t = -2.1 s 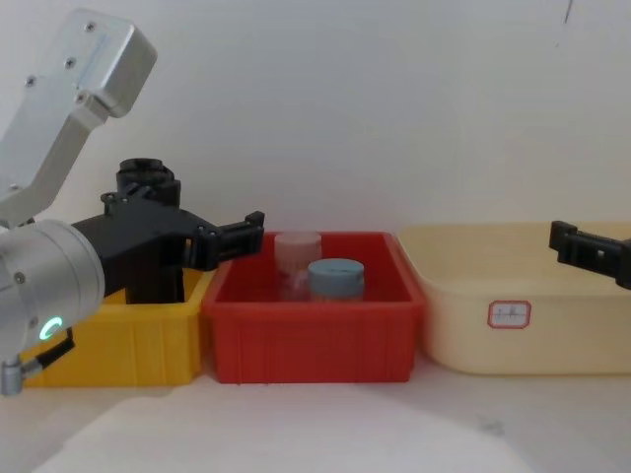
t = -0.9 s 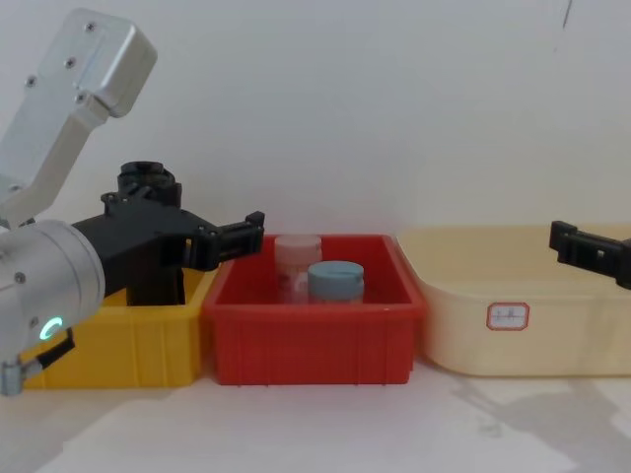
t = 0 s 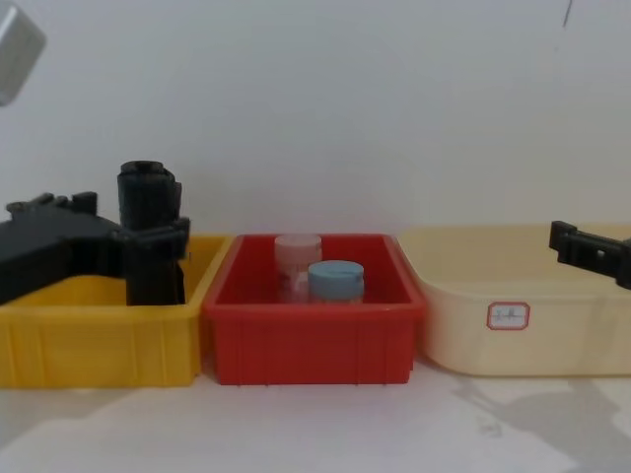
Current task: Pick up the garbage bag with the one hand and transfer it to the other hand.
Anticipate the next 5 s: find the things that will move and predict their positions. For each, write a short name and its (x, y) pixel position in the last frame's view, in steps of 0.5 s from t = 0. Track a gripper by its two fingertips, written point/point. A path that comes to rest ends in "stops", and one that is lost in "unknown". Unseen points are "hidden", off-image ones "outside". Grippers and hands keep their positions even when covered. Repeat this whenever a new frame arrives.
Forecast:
black garbage bag roll: (151, 262) (151, 262) (151, 262) (152, 262) (153, 261) (159, 248) (185, 178) (242, 92) (298, 80) (336, 86) (363, 88)
robot's left gripper: (109, 202)/(196, 230) (73, 169)/(158, 192) (90, 187)/(167, 204) (123, 194)/(195, 209) (149, 197)/(192, 206) (155, 193)/(194, 201) (183, 111)/(222, 120) (242, 9)/(282, 15) outside (329, 8)/(370, 1) (357, 8)/outside
robot's right gripper: (553, 225)/outside (553, 225)/outside (553, 225)/outside (553, 225)/outside (553, 225)/outside (547, 211)/outside (512, 132)/(593, 116) (449, 109)/(518, 87) (405, 130)/(469, 101) (387, 148)/(451, 116) (382, 171)/(445, 136)

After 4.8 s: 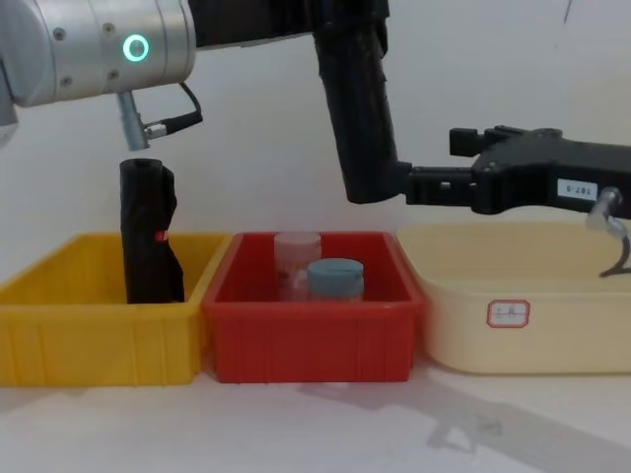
black garbage bag roll: (354, 88) (377, 90) (383, 98) (388, 103) (389, 103) (406, 84) (443, 80) (492, 126) (488, 258) (486, 288) (486, 289)
robot's left gripper: (347, 8)/outside (368, 10)/outside (377, 26)/(417, 14) (378, 33)/(418, 20) (378, 34)/(418, 21) (364, 38)/(432, 16) (320, 27)/outside (238, 7)/outside outside outside outside
robot's right gripper: (382, 168)/(445, 134) (383, 171)/(445, 137) (367, 162)/(430, 133) (360, 153)/(406, 134) (364, 149)/(396, 137) (377, 133)/(409, 122) (417, 116)/(449, 108) (471, 146)/(502, 135) (487, 167)/(543, 146) (486, 171)/(546, 146) (426, 166)/(481, 140)

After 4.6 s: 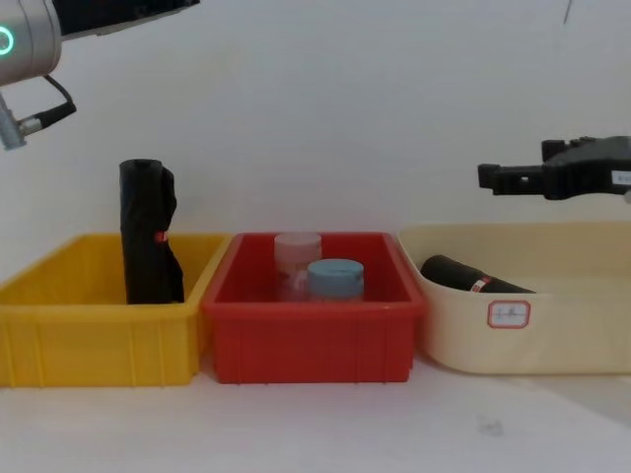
small jar with blue lid: (336, 304) (336, 304) (336, 304) (336, 304) (336, 304) (336, 304) (336, 304) (336, 304) (337, 303) (338, 302) (337, 273)
robot's left gripper: outside outside (170, 16)/outside (160, 52)/(230, 29) (156, 62)/(226, 39) stops
robot's right gripper: (479, 170)/(539, 144) (401, 168)/(455, 141) (328, 185)/(381, 157) (303, 197)/(358, 168) (306, 235)/(358, 201) (315, 254)/(366, 218) (311, 266)/(360, 231) (311, 285)/(359, 251) (306, 291)/(354, 259) (312, 291)/(345, 270) (313, 285)/(345, 266)

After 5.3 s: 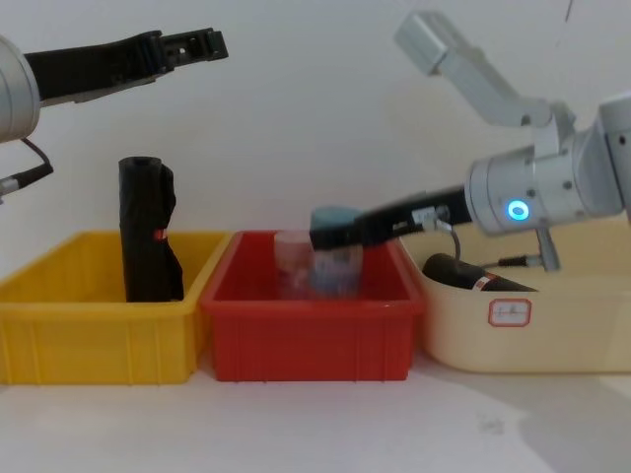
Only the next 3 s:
small jar with blue lid: (336, 255) (364, 151) (481, 161) hidden hidden hidden hidden
robot's left gripper: (156, 65)/(225, 42) (156, 65)/(225, 42) (156, 65)/(225, 42) (155, 65)/(225, 42) (186, 73)/(252, 51) (228, 103)/(291, 84) (240, 112)/(302, 94)
robot's right gripper: (310, 241)/(344, 225) (342, 127)/(380, 120) (461, 134)/(501, 127) (515, 162)/(578, 150) (491, 165)/(555, 153) (433, 168)/(498, 154) (411, 168)/(478, 153)

